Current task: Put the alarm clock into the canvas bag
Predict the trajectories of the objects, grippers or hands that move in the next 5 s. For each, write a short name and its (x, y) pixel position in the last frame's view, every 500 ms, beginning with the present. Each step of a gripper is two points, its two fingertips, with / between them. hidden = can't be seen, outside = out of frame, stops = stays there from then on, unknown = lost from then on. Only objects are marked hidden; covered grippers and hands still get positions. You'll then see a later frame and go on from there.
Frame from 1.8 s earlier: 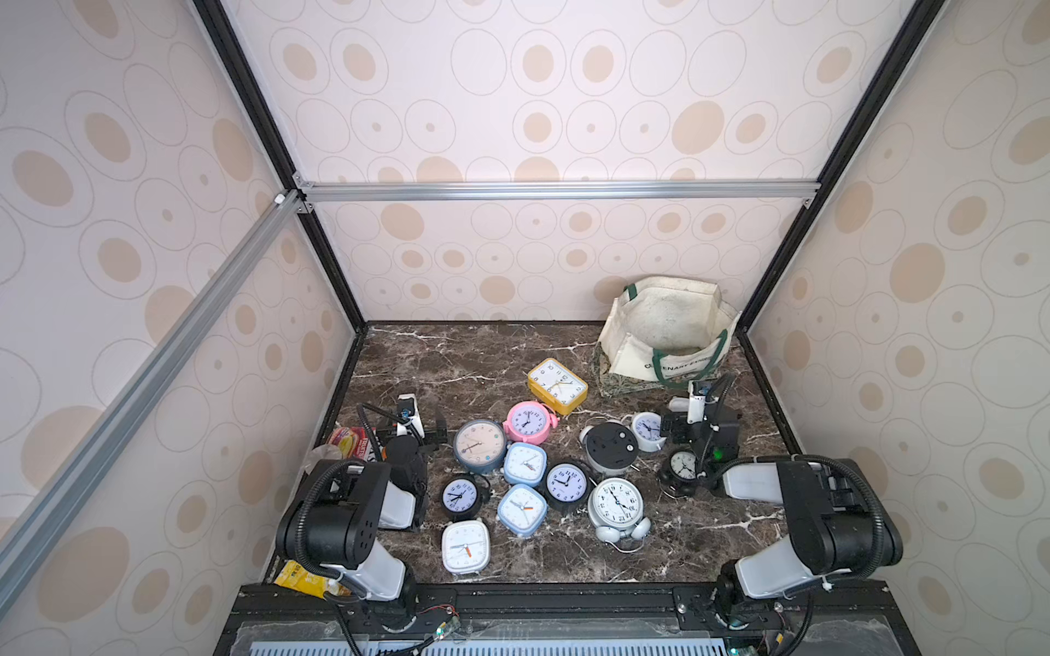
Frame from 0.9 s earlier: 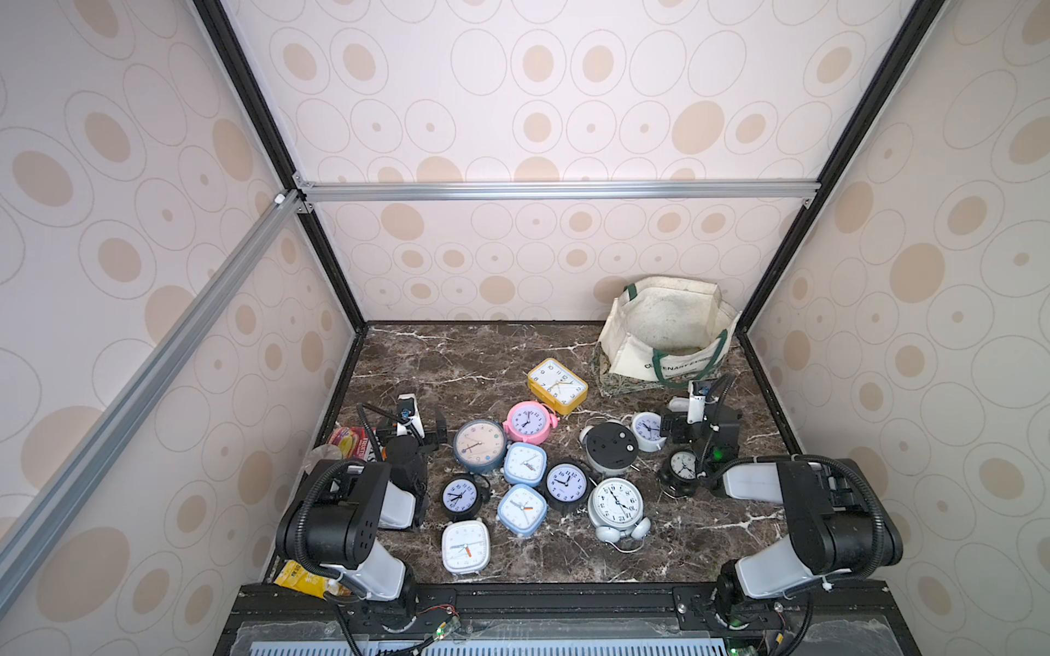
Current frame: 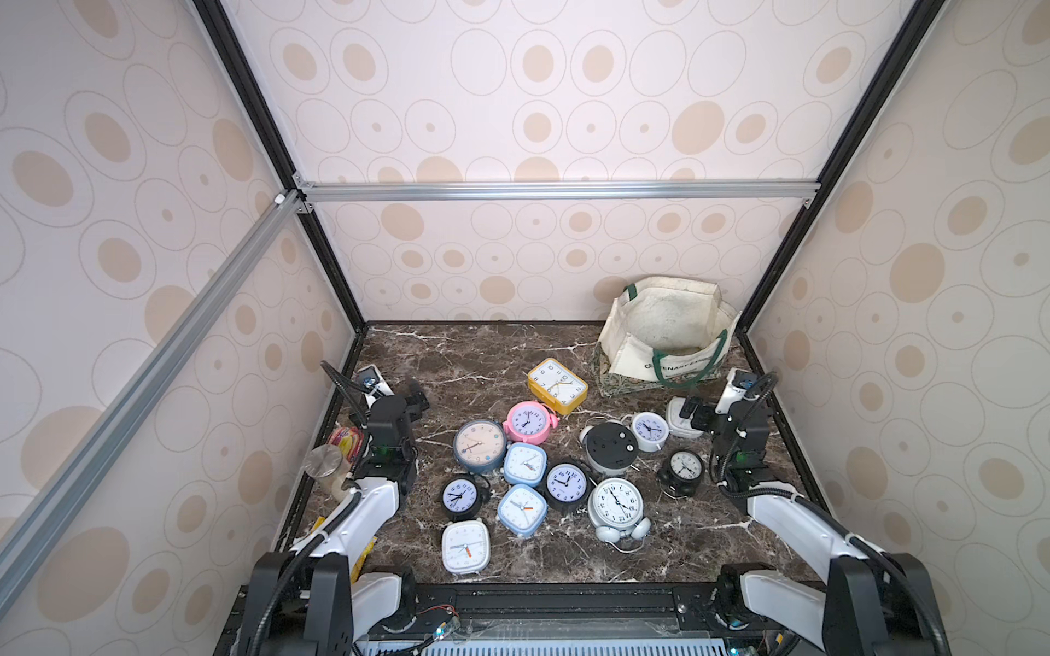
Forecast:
white twin-bell alarm clock: (619, 510) (619, 510) (619, 510) (604, 504) (594, 498) (591, 494) (592, 494) (592, 494) (593, 492) (598, 487) (608, 477)
light blue square clock: (525, 466) (525, 466) (525, 466) hidden hidden hidden hidden hidden hidden (497, 456) (497, 456)
black round clock with white face: (568, 484) (568, 484) (568, 484) (552, 479) (541, 474) stops
round clock with black back: (610, 448) (610, 448) (610, 448) (605, 444) (599, 435) (594, 425) stops
blue-grey round clock with cream face: (481, 446) (481, 446) hidden hidden (463, 437) stops
left gripper: (428, 405)/(415, 382) (458, 418)/(448, 392) (541, 477)/(545, 449) (554, 484)/(560, 456) (560, 482)/(567, 454) (562, 480)/(571, 455) (574, 488)/(585, 468) (579, 485)/(591, 468) (579, 489)/(592, 473) (584, 484)/(597, 466) (594, 462)/(608, 441)
right gripper: (681, 418)/(689, 399) (691, 431)/(699, 408) (676, 513)/(682, 489) (631, 495)/(640, 474) (592, 465)/(602, 446) (594, 460)/(601, 440) (623, 515)/(631, 494) (618, 533)/(629, 514) (608, 521)/(622, 504) (608, 513)/(622, 499) (614, 501)/(627, 489)

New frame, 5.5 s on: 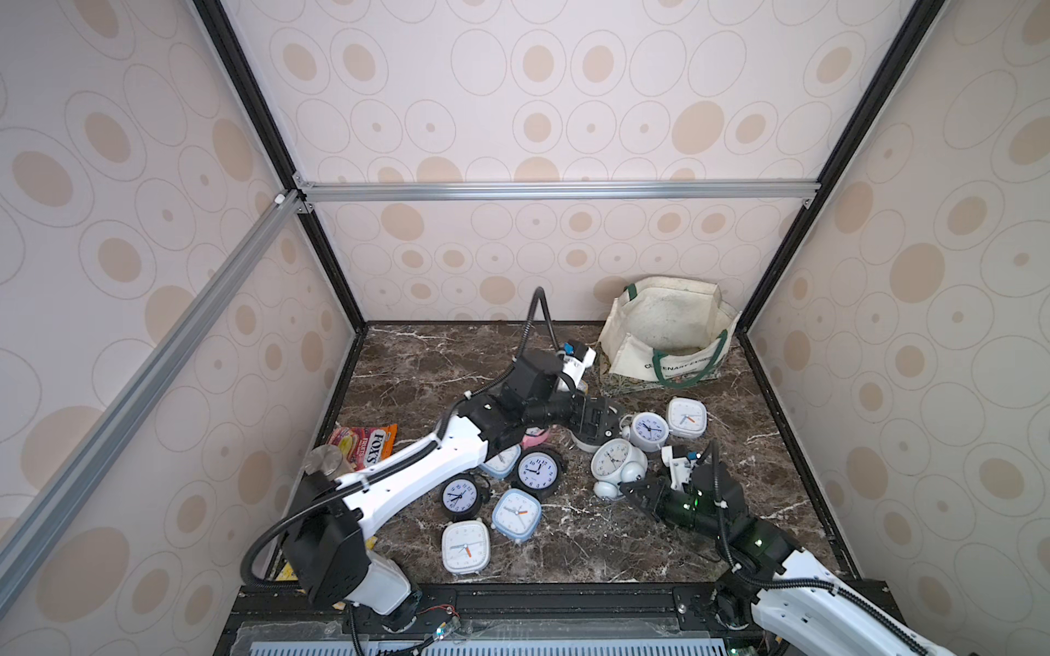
white twin-bell alarm clock: (619, 467) (611, 349) (662, 290) (672, 306) (669, 333) (669, 359) stops
left gripper: (605, 441)/(619, 417) (552, 418)/(565, 385) (540, 436)/(552, 401) (536, 449)/(550, 414) (528, 454)/(543, 419) (515, 458)/(528, 421) (486, 513)/(498, 486) (479, 545)/(491, 521) (486, 553)/(498, 528) stops
right gripper: (620, 489)/(632, 479) (610, 369)/(621, 362) (651, 308)/(660, 296) (655, 317)/(664, 305) (647, 316)/(659, 302) (646, 307)/(661, 290) (644, 338)/(647, 314) (642, 372)/(638, 346) (633, 412)/(635, 386) (610, 475)/(623, 451) (584, 538)/(601, 516)

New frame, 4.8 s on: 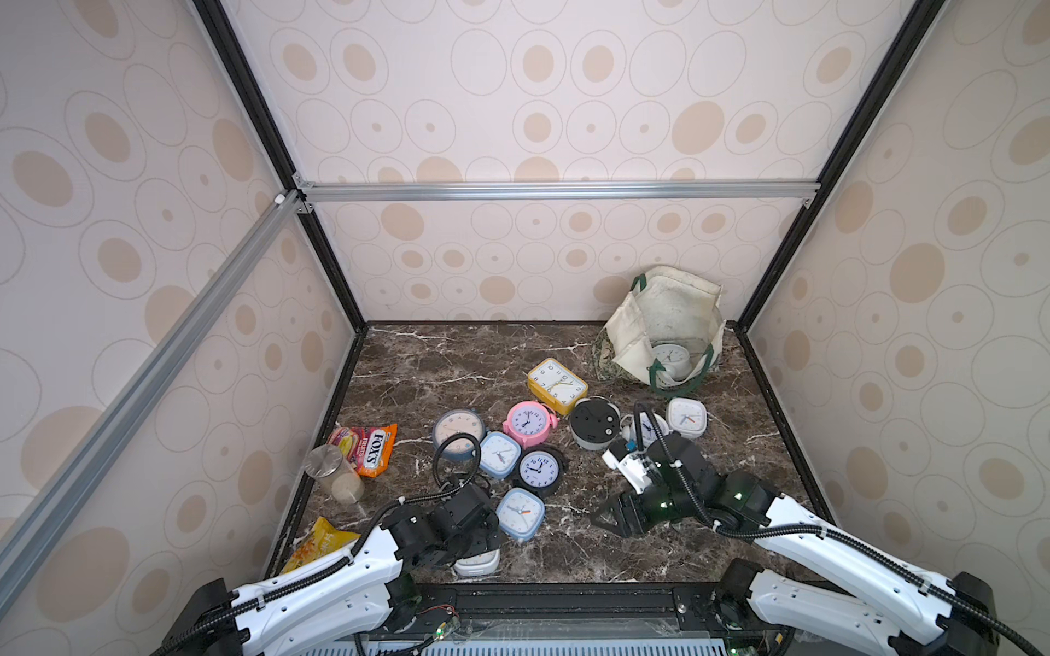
white square clock with orange hands: (476, 554) (477, 553) (491, 532) (501, 520) (502, 523) (504, 523) (507, 523) (512, 499) (517, 475) (525, 455) (537, 441)
light blue square clock: (520, 515) (522, 513) (530, 501) (538, 486) stops
black round clock with white face: (538, 471) (540, 469) (550, 459) (558, 447) stops
left gripper: (489, 553)/(500, 530) (491, 551)/(502, 528) (501, 531)/(511, 509) (508, 515)/(518, 493) (506, 513)/(518, 490) (511, 521)/(526, 499) (517, 528)/(533, 507) (520, 505)/(535, 485) (523, 483)/(537, 463) (529, 463)/(542, 443) (538, 449)/(551, 425)
right gripper: (592, 520)/(612, 499) (573, 564)/(584, 541) (549, 530)/(561, 510) (550, 502)/(561, 482) (553, 495)/(565, 477) (554, 499)/(566, 481) (555, 503)/(568, 485) (568, 507)/(575, 484) (582, 511)/(583, 482) (585, 504)/(581, 472) (570, 482)/(565, 451)

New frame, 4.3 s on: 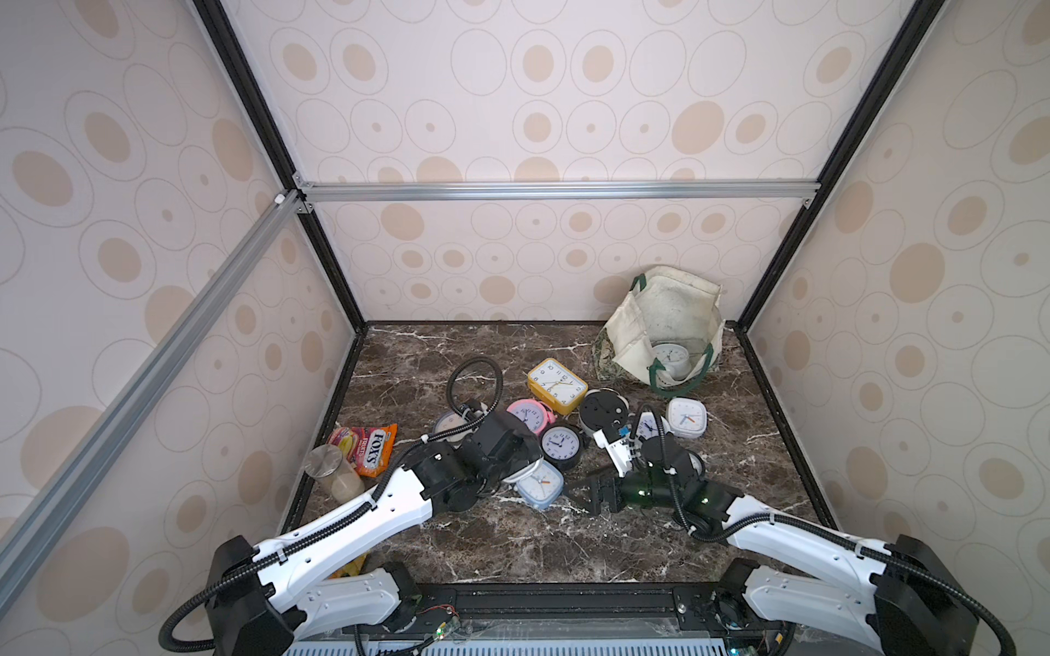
white square clock with orange hands: (520, 461) (532, 446) (545, 432) (551, 425) (553, 421) (623, 354) (676, 305) (674, 319) hidden hidden hidden
left gripper: (525, 469)/(538, 449) (535, 455)/(547, 432) (544, 440)/(556, 415) (550, 434)/(561, 407) (553, 433)/(564, 405) (544, 423)/(557, 388) (546, 430)/(561, 395) (542, 437)/(556, 401) (515, 450)/(527, 419) (472, 497)/(490, 478) (467, 500)/(487, 483)
right gripper: (591, 513)/(587, 481) (576, 491)/(572, 459) (561, 468)/(556, 438) (556, 456)/(552, 428) (559, 449)/(556, 425) (621, 382)/(621, 356) (666, 331)/(671, 305) (657, 333)/(666, 314) (652, 324)/(666, 304) (645, 340)/(648, 311) (606, 409)/(603, 382)

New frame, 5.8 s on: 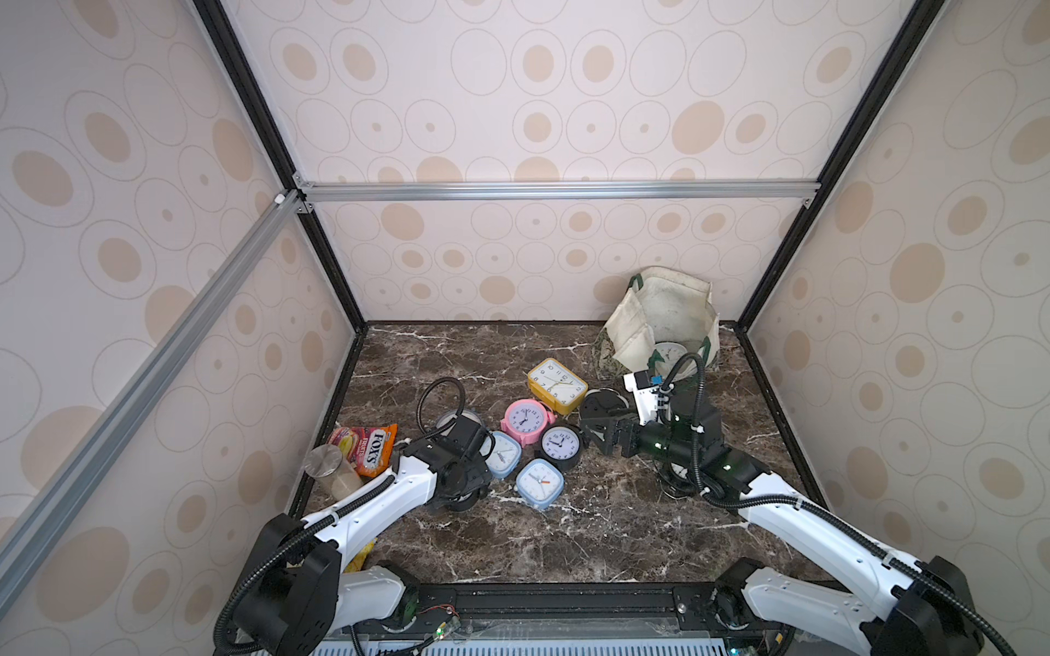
small black twin-bell alarm clock: (463, 489) (463, 489) (460, 481) (474, 444) (489, 434) (492, 432) (493, 431) (499, 425) (602, 356) (667, 322) (679, 325)
left gripper: (466, 500)/(487, 484) (465, 500)/(485, 485) (463, 493)/(482, 476) (480, 463)/(485, 438) (492, 455)/(496, 427) (495, 453)/(498, 425) (495, 453)/(499, 425) (499, 454)/(509, 421) (501, 454)/(518, 418) (501, 459)/(521, 422) (500, 462)/(519, 427)
right gripper: (589, 446)/(582, 421) (588, 447)/(581, 423) (587, 451)/(579, 427) (555, 459)/(549, 437) (530, 437)/(526, 419) (520, 430)/(521, 418) (516, 427)/(519, 418) (520, 421)/(524, 413) (620, 368)/(626, 359) (676, 341)/(684, 330) (676, 336)/(687, 321)

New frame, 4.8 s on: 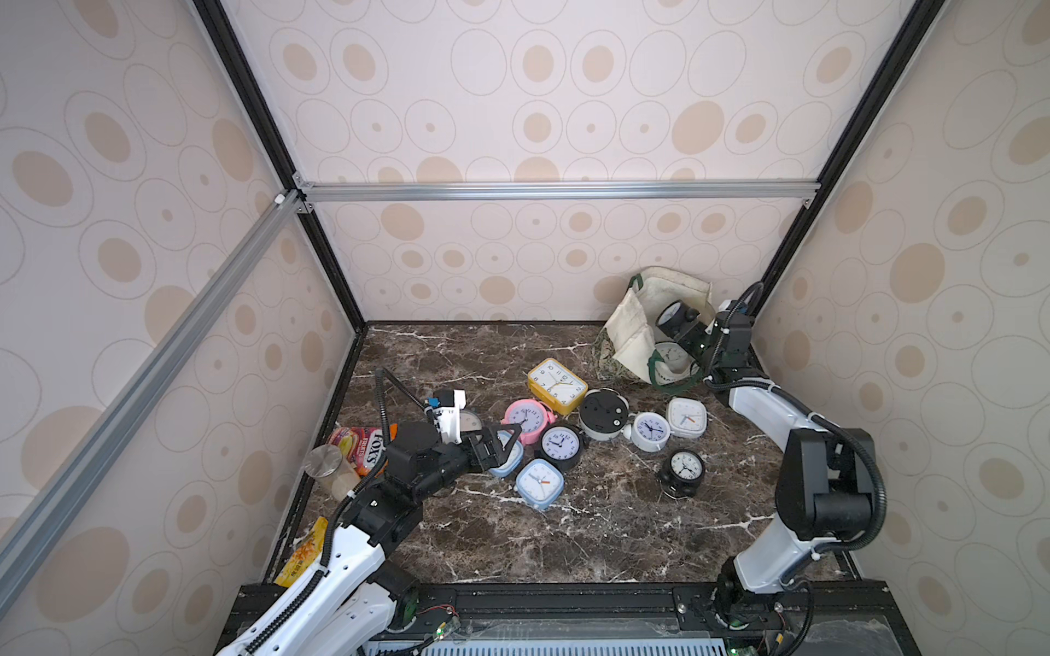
light blue square clock: (540, 484) (540, 484) (540, 484) (540, 484) (540, 484) (533, 485) (520, 489) stops
left gripper: (500, 462)/(520, 426) (500, 462)/(517, 428) (494, 456)/(500, 428) (512, 458)/(517, 425) (526, 485)/(532, 456) (514, 493)/(520, 466) (511, 494)/(518, 470) (520, 505)/(531, 480) (520, 507)/(537, 487) stops
right gripper: (682, 339)/(691, 328) (669, 333)/(682, 313) (663, 348)/(666, 320) (623, 428)/(628, 403) (580, 483)/(585, 459) (542, 495)/(555, 473) (532, 501)/(546, 479) (548, 493)/(560, 475) (559, 494)/(569, 474) stops

